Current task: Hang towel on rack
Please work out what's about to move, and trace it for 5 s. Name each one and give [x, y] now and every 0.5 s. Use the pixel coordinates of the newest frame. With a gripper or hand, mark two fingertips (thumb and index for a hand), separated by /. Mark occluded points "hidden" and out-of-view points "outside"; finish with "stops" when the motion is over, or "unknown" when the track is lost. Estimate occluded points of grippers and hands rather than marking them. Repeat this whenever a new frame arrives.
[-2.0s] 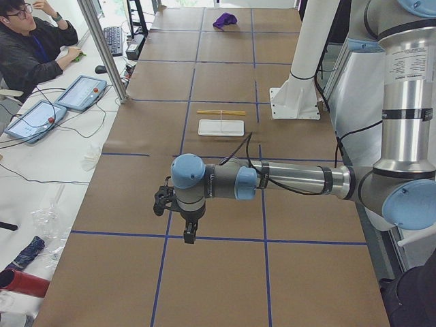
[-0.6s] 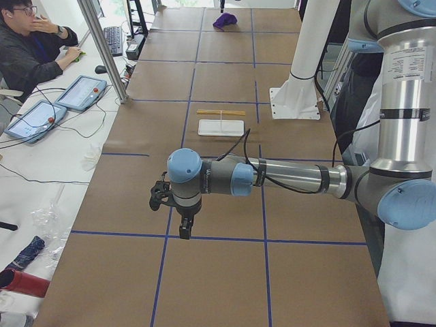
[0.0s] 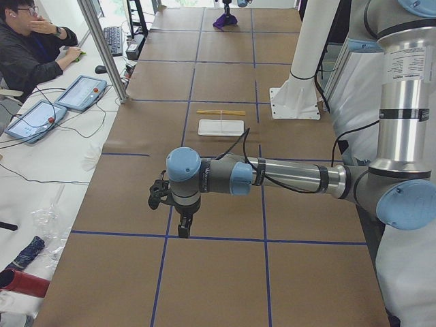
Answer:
purple towel: [225, 21] [225, 22] [217, 21] [203, 20] [190, 19] [181, 30] [184, 42] [193, 52] [201, 63] [205, 67] [207, 66]
robot's left gripper: [186, 234]/[192, 210] [186, 232]/[192, 208] [185, 230]/[192, 206] [171, 214]/[180, 192] [152, 182]/[164, 162] [152, 145]/[159, 127] [165, 117]/[166, 97] [172, 96]/[170, 76] [175, 78]/[173, 59] [179, 69]/[178, 50] [182, 69]/[181, 50]
robot's right gripper: [227, 23]/[225, 18] [227, 25]/[226, 21] [225, 24]/[225, 23] [214, 19]/[213, 18] [192, 18]/[192, 17] [180, 27]/[179, 27] [187, 49]/[187, 48] [193, 57]/[193, 57] [198, 60]/[198, 60] [203, 65]/[202, 64] [204, 63]/[203, 62]

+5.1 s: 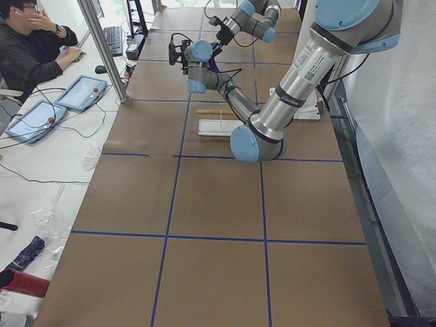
purple towel: [207, 65] [207, 66] [207, 66] [206, 66] [205, 66] [203, 67] [201, 67] [200, 71] [200, 77] [201, 85] [204, 93]
hand on the left: [44, 12]/[31, 16] [44, 12]/[32, 16] [45, 12]/[32, 17] [46, 13]/[32, 17] [45, 14]/[31, 17] [45, 15]/[31, 18] [45, 15]/[30, 18] [43, 18]/[29, 20] [40, 21]/[27, 23] stops
robot's left gripper: [182, 69]/[182, 51] [185, 68]/[184, 52] [190, 68]/[191, 54] [193, 64]/[193, 55] [193, 58]/[193, 57] [193, 58]/[193, 57] [193, 57]/[193, 56] [196, 60]/[196, 59] [197, 60]/[197, 58] [198, 65]/[198, 64] [203, 78]/[203, 77]
robot's right gripper: [204, 63]/[203, 62] [204, 63]/[204, 62] [204, 62]/[204, 62] [204, 62]/[203, 62] [205, 62]/[204, 62] [207, 61]/[204, 59] [210, 59]/[205, 56] [208, 44]/[203, 41] [201, 32]/[198, 27] [201, 26]/[197, 18] [201, 19]/[197, 12]

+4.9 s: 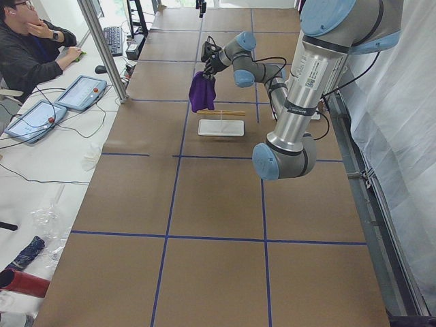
purple towel: [202, 93] [214, 95] [221, 99] [217, 107] [216, 113] [215, 116] stops
robot's left gripper: [201, 77]/[201, 76] [217, 80]/[217, 79] [217, 88]/[217, 87] [211, 105]/[211, 104] [210, 118]/[210, 117] [208, 127]/[208, 126] [209, 131]/[209, 122] [206, 131]/[209, 120] [194, 135]/[200, 126] [176, 156]/[185, 144] [173, 203]/[183, 183]
robot's right gripper: [201, 20]/[197, 12] [201, 18]/[197, 11] [201, 18]/[198, 11] [201, 18]/[198, 11] [201, 17]/[198, 10] [201, 16]/[197, 9] [201, 16]/[198, 9] [204, 17]/[202, 10] [207, 18]/[205, 11] [209, 11]/[209, 5] [213, 8]/[213, 4]

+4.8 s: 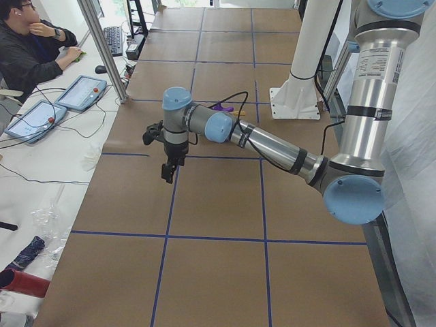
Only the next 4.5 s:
hand on the left: [40, 24]/[30, 24] [40, 24]/[30, 24] [40, 24]/[31, 24] [40, 24]/[31, 24] [40, 24]/[31, 24] [39, 22]/[28, 23] [38, 19]/[27, 21] [39, 15]/[29, 19] stops
robot's left gripper: [170, 182]/[181, 166] [180, 220]/[188, 197] [188, 229]/[195, 206] stops

